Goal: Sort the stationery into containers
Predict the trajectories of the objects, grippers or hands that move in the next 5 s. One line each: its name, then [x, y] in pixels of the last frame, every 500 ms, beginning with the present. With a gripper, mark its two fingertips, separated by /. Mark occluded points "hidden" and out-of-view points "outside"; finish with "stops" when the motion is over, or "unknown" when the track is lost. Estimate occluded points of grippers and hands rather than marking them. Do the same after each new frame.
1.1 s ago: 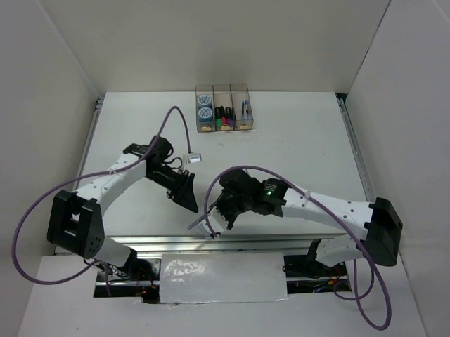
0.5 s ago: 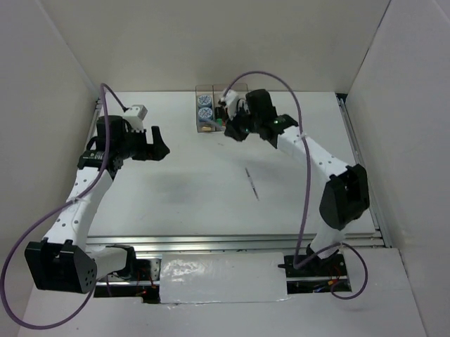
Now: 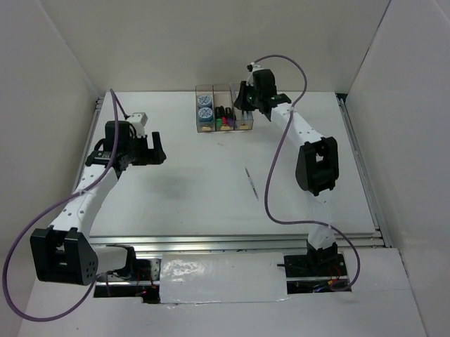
thin purple pen: [252, 183] [252, 183] [252, 183] [252, 183] [252, 183] [249, 182] [246, 181] [246, 158] [249, 95] [240, 96] [241, 102]
robot's left gripper: [144, 156]/[165, 156] [143, 161]/[164, 160] [142, 163]/[164, 162] [145, 165]/[166, 164] [144, 165]/[165, 165] [144, 168]/[165, 167] [144, 169]/[165, 168] [147, 170]/[167, 170] [150, 166]/[170, 166] [150, 167]/[170, 167] [150, 174]/[169, 173]
robot's right gripper: [235, 104]/[237, 105] [244, 110]/[247, 111] [240, 114]/[248, 115] [251, 160]/[257, 159] [250, 181]/[257, 180] [250, 192]/[256, 190] [249, 194]/[253, 194] [239, 168]/[239, 168] [250, 106]/[250, 106] [243, 107]/[243, 107] [241, 111]/[244, 111]

